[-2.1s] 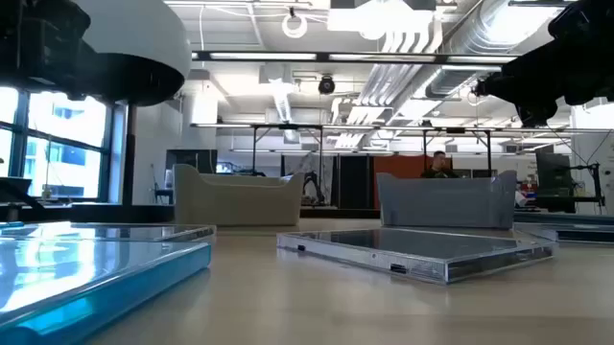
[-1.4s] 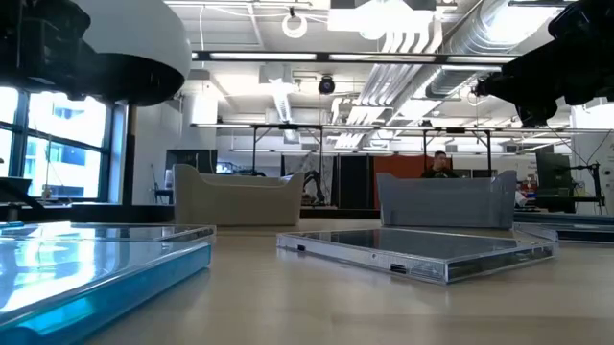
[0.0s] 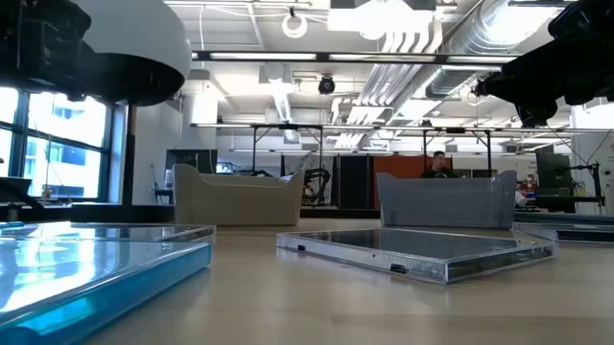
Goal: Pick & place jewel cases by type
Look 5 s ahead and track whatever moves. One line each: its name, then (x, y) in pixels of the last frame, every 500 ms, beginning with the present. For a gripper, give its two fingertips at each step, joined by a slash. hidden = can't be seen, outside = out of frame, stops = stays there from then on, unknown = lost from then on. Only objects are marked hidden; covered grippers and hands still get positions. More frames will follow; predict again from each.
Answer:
robot's left gripper: (157, 73)/(150, 67) (157, 73)/(150, 67) (157, 73)/(150, 67) (157, 73)/(150, 67) (154, 66)/(144, 55) (149, 64)/(137, 45) (153, 44)/(143, 25) (91, 126)/(84, 101) (46, 190)/(61, 177) (39, 200)/(61, 190) (48, 214)/(70, 204)
robot's right gripper: (505, 67)/(487, 84) (505, 67)/(487, 84) (505, 67)/(487, 84) (505, 67)/(487, 84) (505, 67)/(487, 84) (500, 56)/(484, 73) (483, 33)/(475, 50) (408, 40)/(400, 53) (305, 143)/(302, 146) (258, 206)/(252, 194) (259, 207)/(248, 192)

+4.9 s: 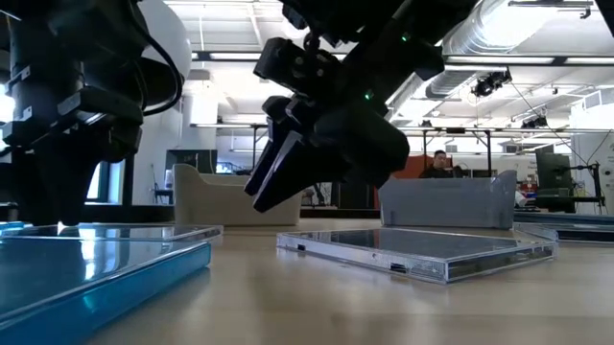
clear jewel case with black tray: (121, 233) (128, 234) (135, 236) (158, 234) (169, 235) (171, 235) (194, 235) (191, 236) (190, 233) (190, 230) (194, 224)
clear jewel case with black tray: (418, 250) (434, 253) (437, 252) (428, 251) (418, 248) (416, 247) (427, 246) (431, 248) (436, 249) (440, 250) (441, 250)
robot's left gripper: (47, 215)/(68, 205) (57, 211)/(81, 198) (87, 208)/(111, 192) (72, 226)/(96, 211) (76, 226)/(100, 211) (83, 221)/(79, 207) (90, 206)/(118, 185) (81, 222)/(115, 204) (95, 215)/(130, 196) (116, 203)/(146, 182) (117, 191)/(147, 166)
robot's right gripper: (257, 205)/(248, 190) (254, 241)/(232, 215) (243, 244)/(222, 216) (251, 229)/(239, 202) (286, 210)/(274, 192) (287, 201)/(282, 198) (290, 233)/(280, 228) (291, 241)/(277, 237) (284, 241)/(268, 235) (283, 229)/(269, 222) (291, 218)/(275, 213)

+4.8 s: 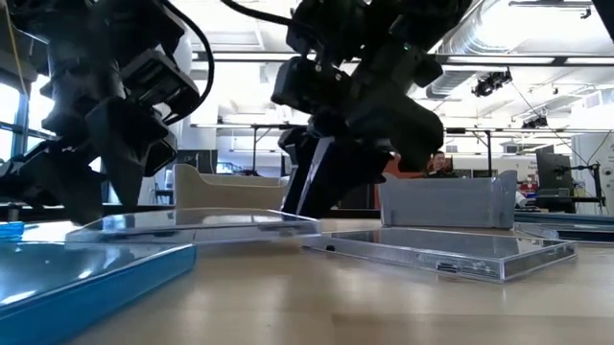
clear jewel case with black tray: (194, 226) (194, 221) (174, 209) (127, 218) (104, 229) (112, 230) (119, 231) (122, 231) (129, 231) (137, 230) (145, 228)
clear jewel case with black tray: (441, 250) (441, 250) (443, 252) (444, 253) (444, 253) (444, 253) (444, 253) (444, 253) (444, 253) (444, 253) (457, 253)
robot's left gripper: (117, 194)/(148, 171) (118, 184)/(149, 158) (97, 130)/(130, 93) outside/(43, 132) outside/(7, 182) (14, 192)/(58, 164) (44, 196)/(86, 171) (21, 199)/(68, 174) (44, 215)/(91, 183) (76, 210)/(117, 177) (104, 202)/(143, 170)
robot's right gripper: (290, 218)/(275, 212) (292, 218)/(276, 213) (295, 218)/(273, 209) (283, 195)/(256, 186) (291, 201)/(264, 193) (291, 207)/(264, 199) (276, 230)/(255, 215) (279, 247)/(255, 226) (279, 248)/(251, 224) (278, 244)/(253, 215) (289, 228)/(264, 196)

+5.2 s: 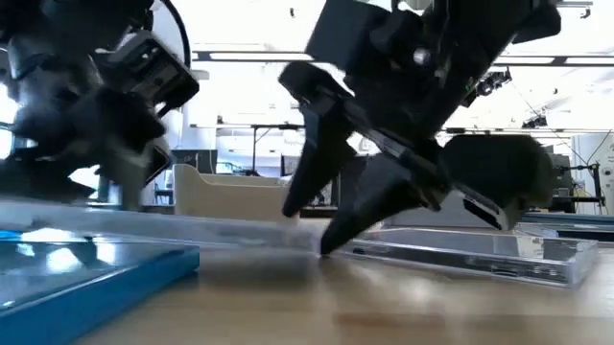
clear jewel case with black tray: (149, 227) (136, 174) (139, 190) (150, 178) (207, 197) (268, 179) (319, 103) (296, 118) (257, 103) (246, 136) (247, 160)
clear jewel case with black tray: (466, 253) (469, 253) (469, 253) (469, 253) (482, 253) stops
robot's left gripper: (137, 195)/(173, 162) (174, 164)/(206, 129) (169, 178)/(198, 144) (180, 166)/(200, 139) (201, 156)/(210, 143) (266, 127)/(267, 125) (312, 77)/(312, 76) (284, 94)/(285, 93) (252, 82)/(253, 81) (234, 111)/(234, 111) (249, 138)/(250, 138)
robot's right gripper: (298, 230)/(274, 199) (279, 203)/(259, 174) (287, 206)/(270, 179) (305, 189)/(292, 164) (349, 110)/(342, 89) (376, 33)/(376, 18) (387, 16)/(387, 8) (387, 17)/(387, 11) (388, 19)/(387, 12) stops

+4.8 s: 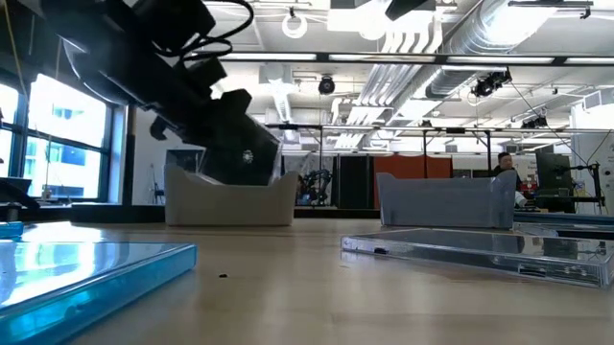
clear jewel case with black tray: (245, 156) (250, 168) (236, 179) (241, 181) (236, 190) hidden hidden hidden hidden hidden hidden
robot's left gripper: (239, 135)/(239, 135) (243, 148)/(245, 148) (234, 130)/(240, 131) (270, 71)/(276, 69) (261, 31)/(264, 23) (288, 112)/(297, 104) (357, 150)/(365, 138) (359, 156)/(366, 138) (369, 203)/(389, 177) (386, 219)/(407, 189) (393, 222)/(415, 189)
robot's right gripper: (389, 19)/(386, 17) (391, 28)/(387, 25) (388, 56)/(384, 52) (410, 66)/(394, 68) (504, 113)/(453, 113) (580, 197)/(507, 186) outside/(541, 211) outside/(551, 195) outside/(548, 168) outside/(582, 227) (587, 264)/(521, 221)

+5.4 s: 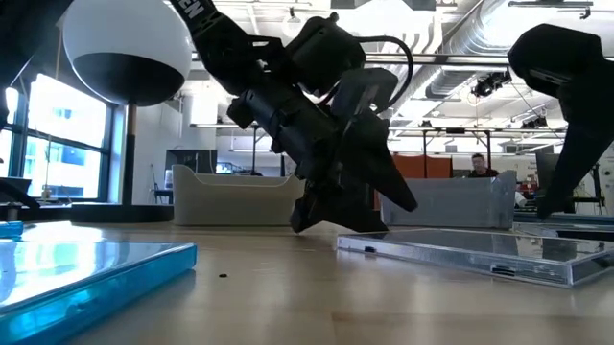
clear jewel case with black tray: (485, 252) (449, 252) (397, 249) (332, 245) (236, 236) (230, 244) stops
robot's left gripper: (393, 214)/(415, 179) (353, 205)/(375, 167) (242, 206)/(262, 158) (221, 166)/(238, 116) (117, 175)/(121, 136) (92, 164)/(75, 121) (176, 81)/(126, 23) (246, 67)/(202, 44) (272, 114)/(237, 108) (285, 135)/(263, 144) (248, 171)/(218, 197)
robot's right gripper: (569, 253)/(510, 211) (535, 245)/(484, 203) (465, 240)/(416, 199) (430, 232)/(382, 191) (387, 218)/(338, 178) (358, 176)/(325, 140) (370, 95)/(346, 100) (345, 108)/(332, 127) (346, 114)/(333, 140) (347, 156)/(335, 181) (342, 180)/(330, 204)

